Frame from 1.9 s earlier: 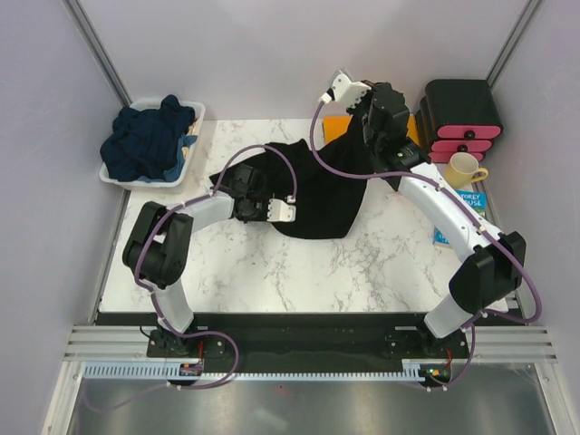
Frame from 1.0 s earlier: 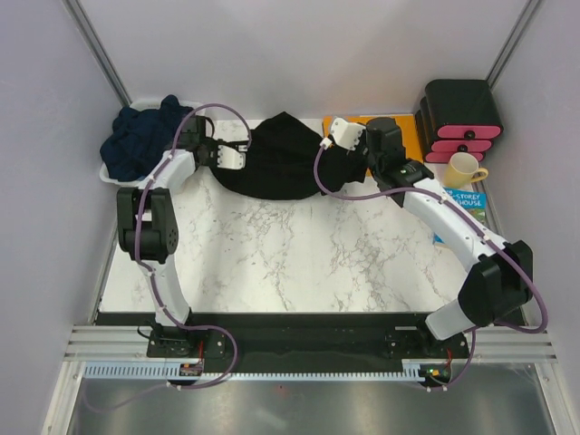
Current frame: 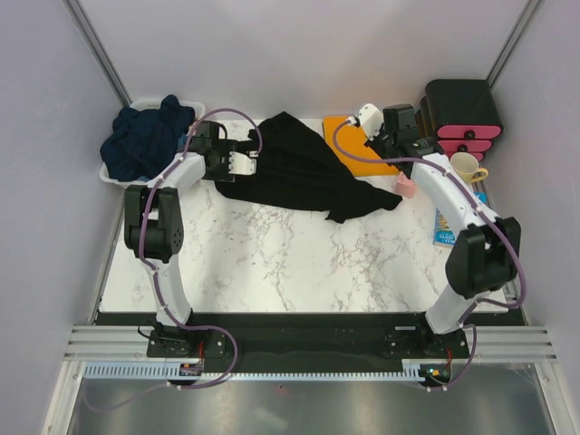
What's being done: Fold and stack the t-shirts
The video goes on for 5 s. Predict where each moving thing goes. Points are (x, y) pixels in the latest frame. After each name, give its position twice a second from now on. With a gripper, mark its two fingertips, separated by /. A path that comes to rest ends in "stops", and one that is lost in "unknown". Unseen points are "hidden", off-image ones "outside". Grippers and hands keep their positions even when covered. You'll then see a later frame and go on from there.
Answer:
small pink cube: (406, 185) (406, 185) (411, 185) (423, 184) (431, 183) (433, 182) hidden (434, 179) stops
robot's left gripper: (216, 149)/(215, 171) (217, 155)/(217, 177) (217, 156)/(217, 178) (217, 156)/(217, 178) (217, 156)/(217, 178) (219, 154)/(219, 176) (218, 152)/(219, 175) (218, 154)/(218, 176) (217, 155)/(218, 178) (217, 154)/(217, 177) (220, 175)/(221, 200)
robot's right gripper: (388, 149)/(388, 149) (385, 170)/(385, 170) (391, 179)/(391, 179) (413, 180)/(413, 180) (425, 182)/(425, 182) (424, 182)/(424, 182) (432, 196)/(432, 196) (432, 188)/(432, 188) (440, 184)/(440, 184) (439, 185)/(439, 185) (388, 192)/(402, 174)

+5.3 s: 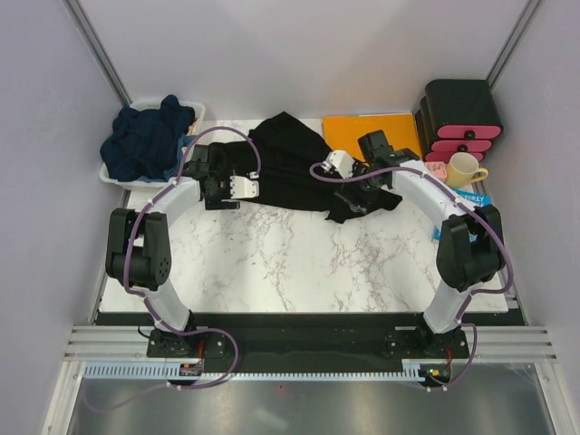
black t-shirt: (297, 173) (297, 173) (297, 172) (296, 169) (293, 173) (293, 172) (293, 172) (292, 176) (292, 180) stops
robot's left gripper: (220, 176)/(221, 201) (221, 178)/(223, 202) (221, 178)/(223, 202) (222, 175)/(224, 200) (225, 164)/(227, 189) (233, 204)/(232, 228) (232, 192)/(232, 202) (232, 188)/(232, 188) (240, 216)/(238, 218) (252, 175)/(241, 199) (242, 180)/(234, 207)
robot's right gripper: (353, 209)/(362, 190) (331, 226)/(336, 209) (340, 206)/(340, 206) (369, 173)/(369, 173) (384, 188)/(384, 188) (384, 185)/(384, 185) (383, 183)/(383, 183) (385, 182)/(385, 182) (383, 179)/(383, 179) stops

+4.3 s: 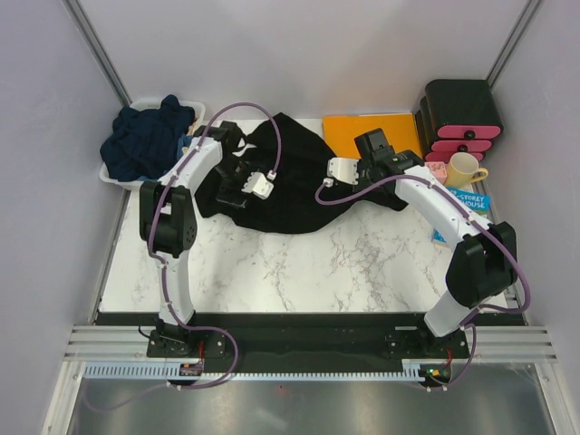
robot's left gripper: (251, 184)/(238, 207) (250, 167)/(242, 193) (225, 206)/(220, 233) (230, 207)/(225, 233) (229, 208)/(229, 208) (233, 199)/(233, 199) (243, 188)/(243, 188) (245, 167)/(240, 191) (236, 167)/(236, 193) (238, 194)/(234, 221) (241, 187)/(237, 214)
robot's right gripper: (381, 179)/(382, 178) (380, 180)/(380, 179) (381, 179)/(381, 178) (378, 179)/(378, 179) (378, 178)/(378, 178) (376, 178)/(376, 178) (373, 176)/(373, 176) (370, 180)/(370, 178) stops

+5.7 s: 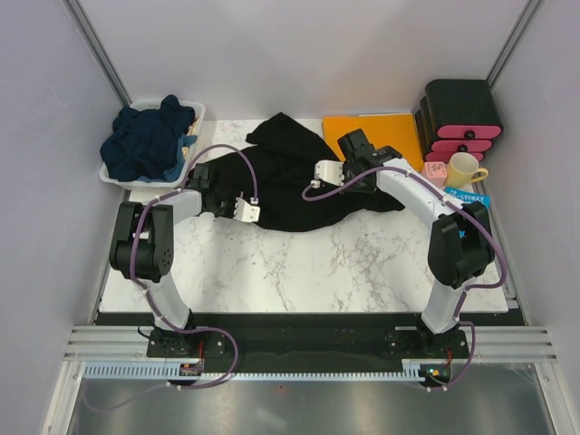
black t-shirt: (295, 179) (303, 166) (325, 139) (332, 112) (373, 137) (394, 143) (358, 149) (377, 154) (387, 158) (384, 160) (381, 163)
robot's left gripper: (241, 206)/(241, 206) (237, 170)/(237, 170) (226, 149)/(226, 149) (230, 123)/(230, 123) (255, 172)/(245, 197) (285, 179)/(272, 205) (255, 164)/(253, 189) (275, 168)/(271, 193) (332, 187)/(322, 211) (357, 182)/(350, 204) (359, 174)/(354, 195)
robot's right gripper: (367, 184)/(367, 182) (373, 169)/(373, 167) (413, 57)/(413, 57) outside outside (419, 12)/(419, 12) outside (456, 27)/(456, 27) (436, 76)/(436, 76) (439, 78)/(439, 78) (446, 79)/(446, 79)

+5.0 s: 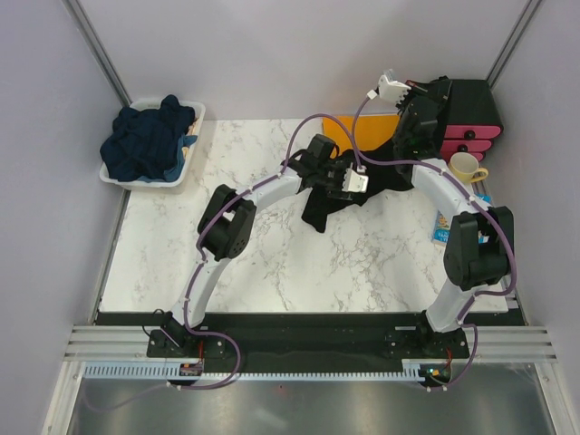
black t-shirt: (381, 163) (381, 163) (367, 164) (321, 143) (296, 136) (289, 123) (295, 144) (308, 96) (316, 62) (307, 118) (314, 151)
robot's left gripper: (358, 175)/(354, 195) (355, 189)/(355, 189) (341, 173)/(341, 173) (234, 67)/(234, 67) (181, 68)/(181, 68) (165, 45)/(165, 45) (200, 82)/(200, 82) outside (194, 38)/(194, 38) (214, 89)/(214, 89) (197, 152)/(197, 152)
robot's right gripper: (446, 79)/(446, 79) (446, 80)/(446, 80) (447, 81)/(447, 81) (425, 92)/(425, 92) (408, 113)/(408, 113) (431, 89)/(431, 89) (416, 84)/(416, 84) outside outside (477, 22)/(477, 22) (458, 109)/(458, 109)

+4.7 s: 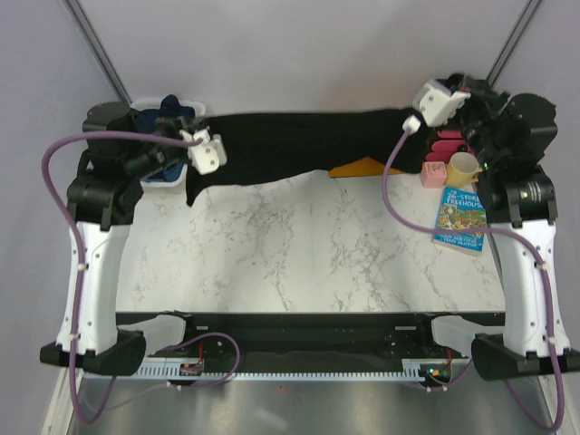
black t-shirt: (303, 146) (325, 155) (325, 172) (328, 41) (331, 85) (334, 150) (333, 180) (329, 193) (327, 198) (325, 198) (318, 199)
robot's left gripper: (206, 118)/(206, 118) (183, 109)/(183, 109) (214, 84)/(214, 84) outside (211, 64)/(211, 64) (235, 173)/(235, 173) (225, 204)/(225, 204) (216, 224)/(216, 224) (213, 214)/(213, 214) (210, 221)/(210, 221) (204, 209)/(194, 236)
robot's right gripper: (465, 76)/(465, 76) (493, 32)/(493, 32) (448, 34)/(448, 34) outside (477, 51)/(477, 51) (425, 161)/(425, 161) (417, 217)/(417, 216) (417, 222)/(413, 190) (404, 206)/(404, 183) (402, 211)/(401, 192) (396, 201)/(396, 179)

